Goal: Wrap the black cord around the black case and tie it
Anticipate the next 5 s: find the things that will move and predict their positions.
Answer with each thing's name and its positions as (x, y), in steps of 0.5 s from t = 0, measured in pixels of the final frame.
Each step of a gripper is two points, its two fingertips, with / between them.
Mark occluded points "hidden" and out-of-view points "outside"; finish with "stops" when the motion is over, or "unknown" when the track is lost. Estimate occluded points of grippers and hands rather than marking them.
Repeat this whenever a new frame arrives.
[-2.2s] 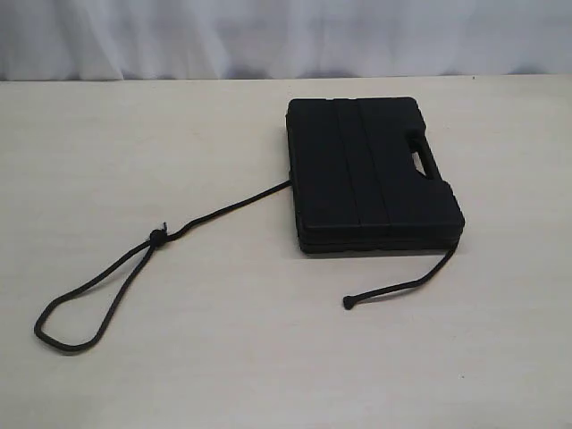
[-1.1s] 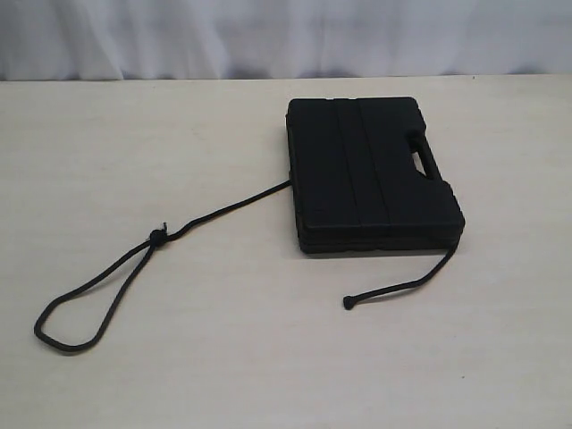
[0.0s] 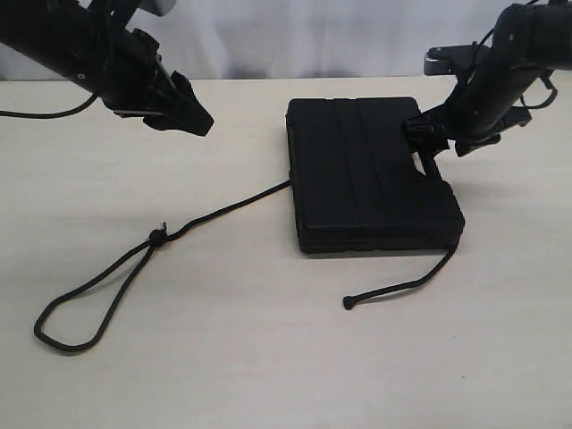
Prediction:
black plastic case: (370, 175) (374, 172) (365, 166) (322, 167) (305, 168) (328, 152) (295, 158) (282, 164) stops
black cord with loop: (214, 241) (216, 241) (213, 245) (199, 255) (191, 259) (196, 252) stops
left gripper: (213, 122)/(205, 135) (222, 129)/(214, 142) (223, 138)/(215, 150) (224, 143)/(217, 156) (226, 148)/(219, 161) stops
right gripper: (411, 148)/(433, 156) (423, 156)/(441, 165) (395, 124)/(412, 130) (318, 95)/(335, 100) (285, 102)/(303, 108) (287, 99)/(308, 104) (252, 104)/(273, 109) (289, 75)/(301, 92) (328, 110)/(315, 154) (362, 162)/(319, 235) (360, 176)/(310, 244)

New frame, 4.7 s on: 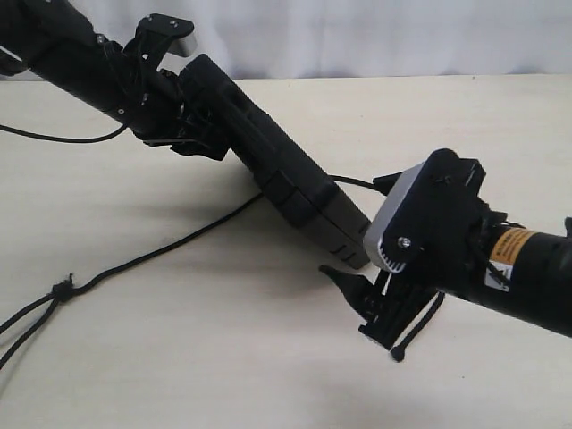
black plastic case: (282, 164) (282, 161) (289, 155) (299, 147) (306, 143) (310, 142) (322, 138) (346, 130) (359, 126) stops
black cord with loop: (191, 252) (191, 251) (192, 250) (194, 249) (197, 248) (201, 248) (209, 245) (221, 235) (227, 230) (235, 223) (256, 207)
left gripper: (229, 147)/(222, 159) (229, 146)/(222, 158) (188, 185)/(180, 194) (117, 251)/(109, 255) (82, 289)/(72, 292) (100, 287)/(88, 292) (125, 266)/(109, 274) (161, 218)/(137, 231) (170, 214)/(148, 225) (153, 234)/(140, 240) (146, 215)/(134, 222)
right gripper: (375, 182)/(321, 268) (349, 172)/(303, 229) (347, 169)/(305, 211) (360, 169)/(319, 208) (368, 169)/(328, 205) (370, 167)/(329, 201) (378, 162)/(335, 192) (394, 152)/(352, 178) (401, 148)/(359, 171) stops

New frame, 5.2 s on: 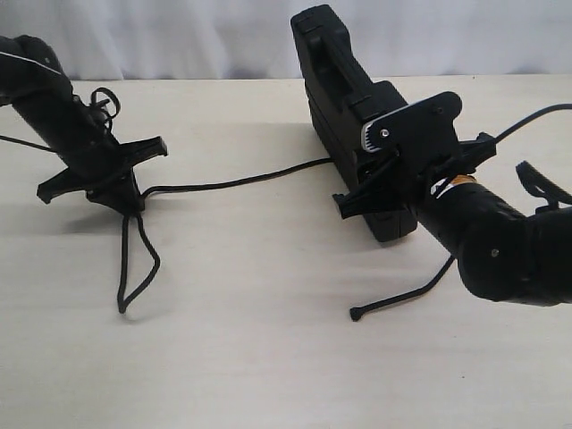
black cord with loop: (264, 200) (266, 196) (268, 191) (278, 191) (286, 195) (282, 195) (282, 195) (282, 195) (283, 196) (291, 183) (299, 165)
left gripper: (143, 207)/(131, 214) (151, 198)/(139, 205) (159, 188)/(147, 195) (184, 181)/(166, 190) (200, 162)/(180, 173) (182, 142)/(176, 163) (191, 156)/(185, 190) (191, 171)/(179, 195) (194, 192)/(183, 204) (200, 173)/(188, 184) (207, 144)/(191, 160)

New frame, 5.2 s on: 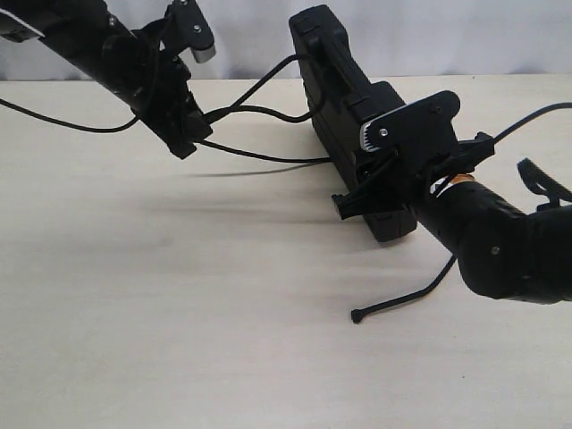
black plastic case: (357, 126) (357, 126) (357, 126) (357, 126) (357, 126) (357, 126) (357, 126) (357, 126) (353, 128) (348, 131) (346, 134)
black cord with loop: (302, 158) (306, 160) (309, 160) (312, 155) (316, 150) (320, 151) (324, 156) (329, 161) (337, 159) (347, 153) (350, 154)
left gripper: (210, 132)/(192, 150) (226, 135)/(207, 152) (241, 132)/(220, 148) (245, 106)/(227, 121) (250, 81)/(234, 95) (261, 85)/(246, 98) (275, 110)/(260, 122) (290, 135)/(275, 146) (298, 130)/(284, 140) (301, 105)/(290, 113) (303, 101)/(292, 110)
right gripper: (399, 149)/(357, 173) (399, 149)/(357, 173) (399, 149)/(357, 173) (399, 149)/(357, 173) (399, 149)/(357, 173) (399, 149)/(357, 173) (399, 149)/(357, 173) (399, 149)/(357, 173) (399, 150)/(355, 178) (397, 150)/(353, 188) (401, 113)/(370, 146)

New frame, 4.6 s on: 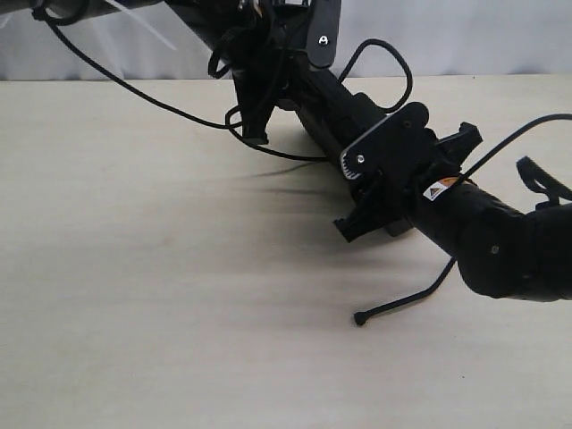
black plastic case: (347, 131) (346, 134) (346, 137) (346, 139) (340, 145) (311, 177) (293, 196) stops
black cord with loop: (349, 152) (351, 154) (353, 156) (355, 157) (354, 158) (352, 163) stops
left gripper: (302, 100)/(291, 108) (303, 101)/(292, 110) (304, 103)/(293, 112) (305, 104)/(294, 113) (299, 111)/(288, 120) (270, 146)/(257, 156) (269, 165)/(257, 173) (288, 156)/(277, 162) (290, 149)/(278, 156) stops
right gripper: (397, 150)/(353, 189) (402, 103)/(375, 135) (407, 57)/(396, 80) (402, 42)/(399, 62) (380, 68)/(374, 91) (360, 63)/(360, 88) (354, 61)/(359, 85) (362, 60)/(366, 83) (396, 77)/(398, 102) (430, 185)/(433, 218) (428, 282)/(431, 317)

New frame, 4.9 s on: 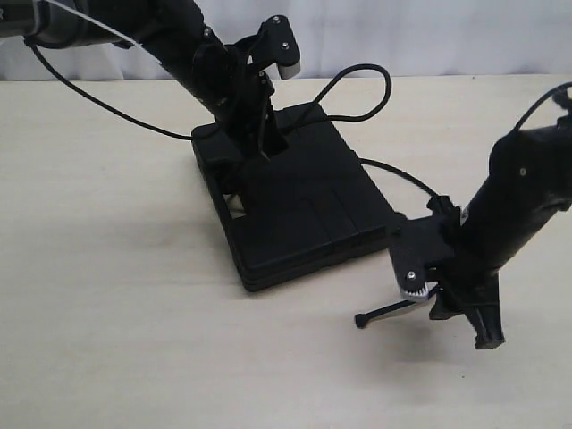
black cord with loop: (351, 165) (352, 167) (349, 159) (341, 147) (338, 141) (334, 138) (330, 139) (327, 151) (327, 153) (336, 161) (339, 169)
left gripper: (288, 147)/(276, 155) (286, 147)/(274, 155) (284, 150)/(273, 157) (295, 159)/(281, 167) (294, 151)/(280, 159) (295, 152)/(283, 162) (297, 141)/(292, 168) (310, 64)/(321, 116) (343, 63)/(352, 99) (359, 54)/(356, 70) outside
right gripper: (432, 278)/(433, 316) (416, 296)/(423, 320) (438, 233)/(446, 244) (461, 164)/(465, 176) (413, 138)/(412, 148) (394, 125)/(394, 137) (378, 115)/(378, 128) (378, 113)/(378, 125) (378, 112)/(378, 124) (434, 82)/(408, 108) (422, 91)/(392, 125)

